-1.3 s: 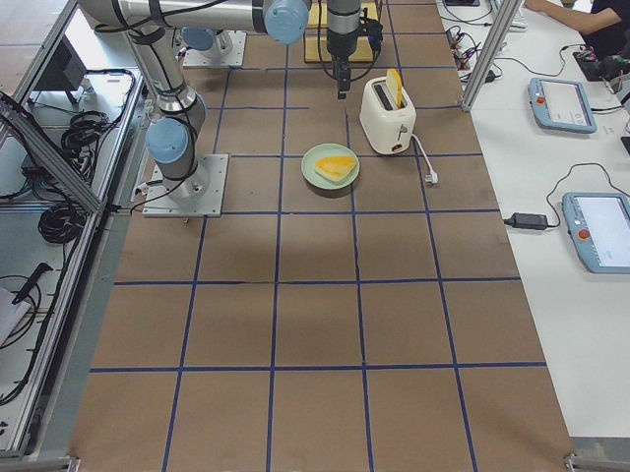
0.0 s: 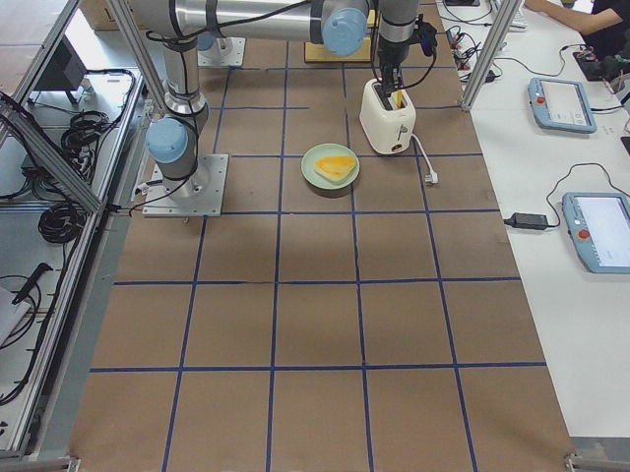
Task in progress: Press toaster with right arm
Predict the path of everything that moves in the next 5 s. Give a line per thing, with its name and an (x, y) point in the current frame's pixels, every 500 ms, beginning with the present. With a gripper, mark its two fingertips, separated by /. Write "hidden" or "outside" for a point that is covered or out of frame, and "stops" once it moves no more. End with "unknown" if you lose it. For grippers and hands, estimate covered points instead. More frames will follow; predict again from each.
black robot gripper: (388, 96)/(391, 96) (399, 106)/(402, 106) (402, 114)/(405, 114) (403, 123)/(406, 123) (403, 129)/(406, 129) (403, 131)/(406, 131) (403, 134)/(406, 134) (402, 137)/(405, 137) (402, 141)/(405, 141) (402, 141)/(405, 141) (403, 127)/(406, 127)

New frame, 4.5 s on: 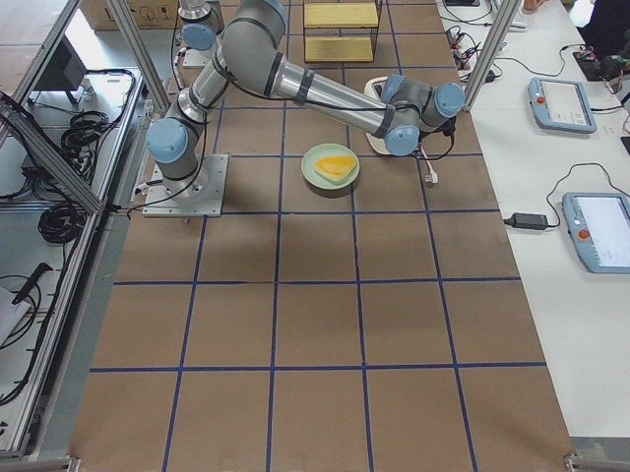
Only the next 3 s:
black robot gripper: (402, 142)/(405, 142) (403, 127)/(406, 127) (404, 113)/(407, 113) (401, 100)/(404, 100) (380, 91)/(383, 91) (360, 83)/(363, 83) (348, 78)/(350, 78)

